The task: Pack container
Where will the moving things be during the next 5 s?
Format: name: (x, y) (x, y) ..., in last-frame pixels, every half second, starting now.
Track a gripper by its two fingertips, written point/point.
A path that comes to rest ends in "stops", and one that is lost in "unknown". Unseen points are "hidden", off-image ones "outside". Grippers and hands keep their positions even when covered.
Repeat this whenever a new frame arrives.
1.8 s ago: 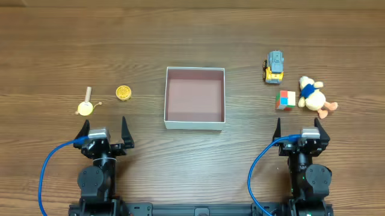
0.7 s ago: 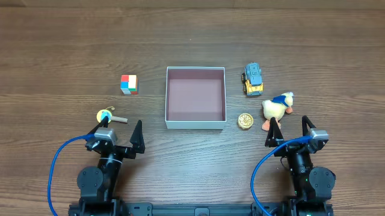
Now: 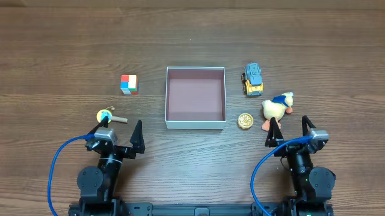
right gripper: (273, 117)/(304, 116) (274, 117)/(303, 116) (275, 116)/(302, 117) (276, 115)/(303, 117) (279, 114)/(307, 117) (281, 112)/(311, 117) (280, 109)/(313, 116) (277, 101)/(312, 114) (277, 90)/(311, 107) (271, 94)/(300, 112) (269, 101)/(290, 116)

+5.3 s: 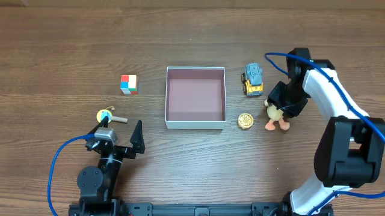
plush duck with blue scarf: (279, 109) (235, 87) (203, 92) (195, 99) (195, 102) (195, 103) (195, 103) (195, 103) (195, 103) (194, 103) (192, 104)
yellow and grey toy truck: (253, 79) (253, 79) (253, 79) (253, 79) (253, 79) (253, 79) (253, 79) (253, 79) (257, 71) (220, 79) (211, 94)
right gripper: (273, 103)/(286, 113) (228, 86)/(244, 89) (193, 92)/(211, 93) (209, 84)/(239, 84) (251, 61)/(286, 61) (250, 67)/(284, 66) (245, 74)/(273, 72) (245, 76)/(266, 73) (250, 69)/(267, 67) (211, 73)/(232, 72) (211, 82)/(245, 83)

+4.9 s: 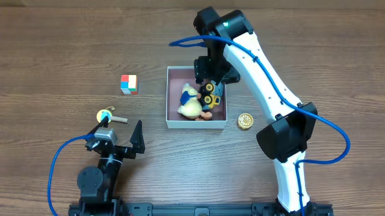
round yellow wheel toy: (245, 121) (245, 121) (245, 121) (245, 121) (244, 122) (245, 124) (245, 124) (245, 125) (244, 117) (231, 93) (212, 115)
right gripper: (199, 81)/(232, 81) (257, 88)/(301, 93) (248, 108)/(285, 120) (242, 111)/(275, 124) (237, 112)/(269, 123) (232, 116)/(265, 126) (229, 120)/(260, 126) (235, 122)/(255, 126) (236, 114)/(252, 117) (224, 85)/(244, 88) (211, 84)/(247, 88)

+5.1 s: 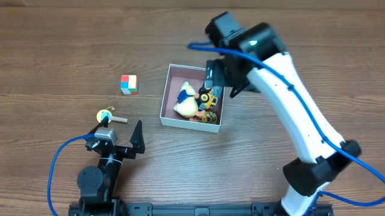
left gripper: (107, 116)/(140, 120) (107, 116)/(140, 120) (107, 116)/(140, 120) (107, 116)/(140, 120) (107, 116)/(140, 120) (107, 119)/(141, 124) (109, 134)/(148, 158) (89, 121)/(130, 129) (87, 119)/(123, 110) (95, 126)/(122, 104) (103, 132)/(125, 102)
right gripper: (209, 83)/(248, 88) (262, 106)/(295, 111) (306, 126)/(335, 130) (296, 126)/(327, 129) (286, 126)/(319, 128) (277, 127)/(312, 128) stops

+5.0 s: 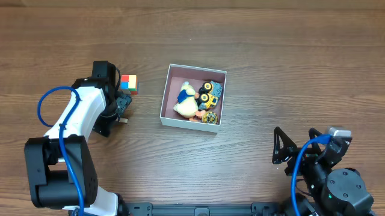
small wooden rattle drum: (109, 117) (109, 117) (109, 117) (109, 117) (109, 117) (109, 118) (110, 120) (111, 120) hidden hidden (185, 82)
left gripper: (104, 132)/(125, 103) (107, 133)/(124, 103) (108, 137)/(125, 107) (109, 138)/(124, 108) (109, 139)/(124, 109) (110, 134)/(122, 111) (111, 129)/(119, 114) (113, 120)/(120, 108) (130, 92)/(138, 81) (168, 91)/(182, 80) (110, 88)/(141, 72)

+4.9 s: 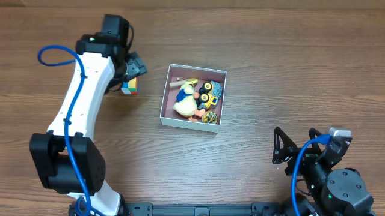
multicoloured puzzle cube: (129, 85) (129, 85) (129, 85) (129, 85) (129, 85) (133, 79) (182, 95) (196, 106) (198, 115) stops
left gripper: (109, 89)/(141, 70) (112, 86)/(142, 80) (115, 86)/(143, 83) (117, 86)/(140, 84) (120, 86)/(137, 85) (123, 79)/(140, 77) (168, 81)/(193, 85) (152, 110)/(185, 114) (119, 144)/(159, 148) (118, 141)/(157, 146) (122, 117)/(157, 131)

